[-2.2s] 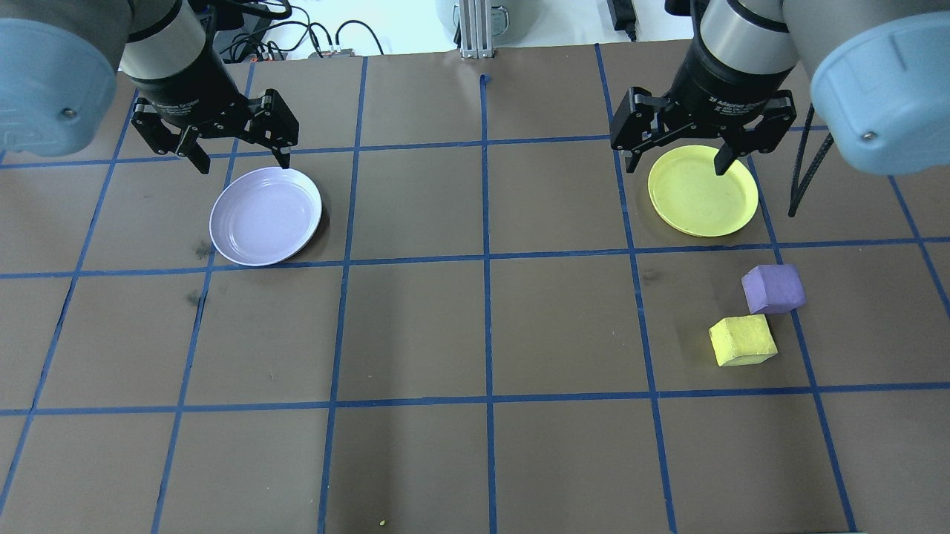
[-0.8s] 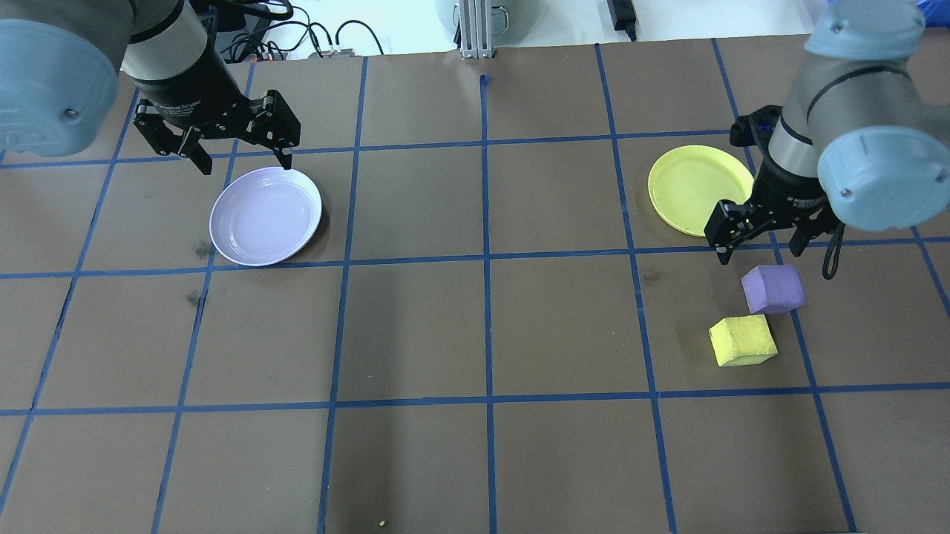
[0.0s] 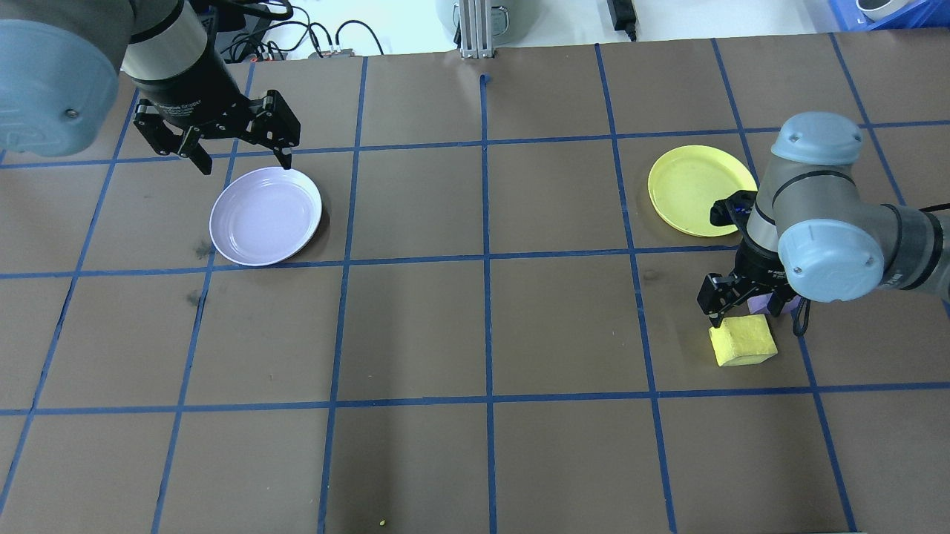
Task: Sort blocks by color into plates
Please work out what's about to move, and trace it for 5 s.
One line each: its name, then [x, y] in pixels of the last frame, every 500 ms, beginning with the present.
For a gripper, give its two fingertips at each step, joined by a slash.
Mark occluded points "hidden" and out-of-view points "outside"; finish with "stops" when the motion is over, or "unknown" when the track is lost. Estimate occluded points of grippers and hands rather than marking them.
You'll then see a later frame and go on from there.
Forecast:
yellow foam block: [742, 340] [743, 335] [746, 323] [753, 255] [733, 198] [703, 189] stops
robot's right gripper: [719, 325]/[769, 316] [717, 345]/[753, 338] [724, 327]/[762, 323] [735, 256]/[775, 253] [712, 194]/[749, 192] [679, 184]/[733, 181] [697, 179]/[751, 174] [760, 225]/[814, 217] [752, 282]/[793, 275] [760, 292]/[784, 288] [756, 279]/[782, 276]

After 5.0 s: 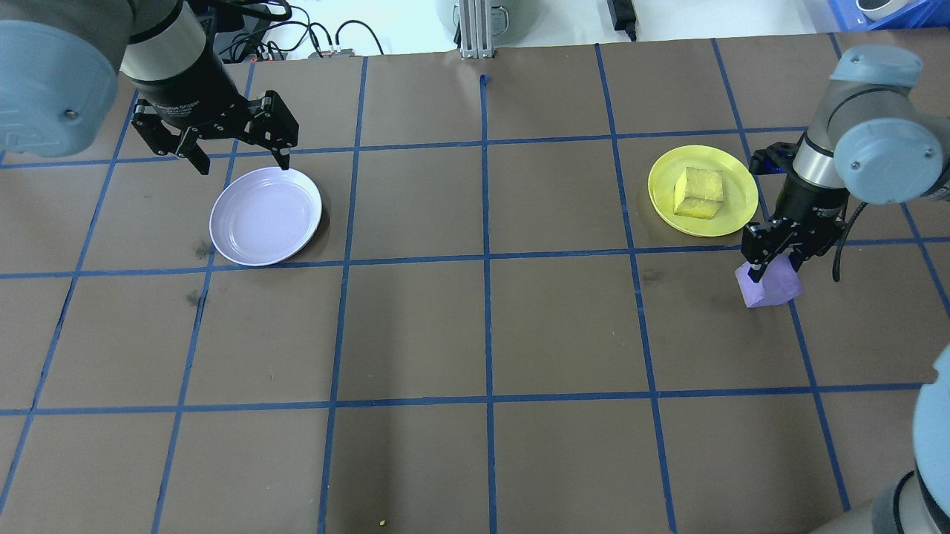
purple foam block: [769, 280] [667, 260] [557, 270] [449, 283] [428, 288] stops
robot's left gripper: [209, 168]/[284, 164] [209, 167]/[283, 163] [209, 168]/[284, 164] [209, 169]/[284, 165] [211, 169]/[285, 165] [223, 171]/[296, 167] [287, 190]/[358, 184] [329, 235]/[394, 216] [372, 258]/[428, 230] [382, 276]/[436, 253] [389, 286]/[439, 261]
robot's right gripper: [759, 280]/[784, 278] [661, 257]/[690, 258] [510, 257]/[543, 262] [412, 269]/[469, 283] [401, 279]/[457, 294] [429, 255]/[486, 271] [553, 220]/[620, 229] [642, 193]/[721, 200] [652, 180]/[734, 188] stops

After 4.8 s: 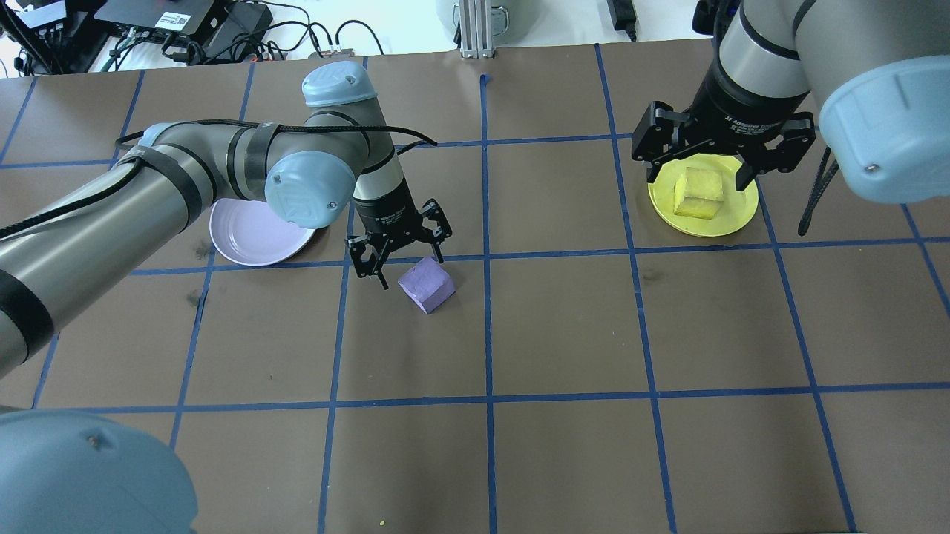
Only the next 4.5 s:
purple foam block: [426, 285] [426, 285] [426, 285] [425, 282] [405, 255] [323, 209] [259, 203] [247, 210] [260, 211] [263, 211]
robot's left gripper: [387, 285]/[438, 261] [396, 292]/[443, 265] [414, 296]/[434, 285] [426, 290]/[426, 290] [411, 262]/[411, 262] [324, 210]/[324, 210] [260, 205]/[261, 205] [217, 204]/[268, 206] [218, 187]/[270, 191] [232, 136]/[296, 142]

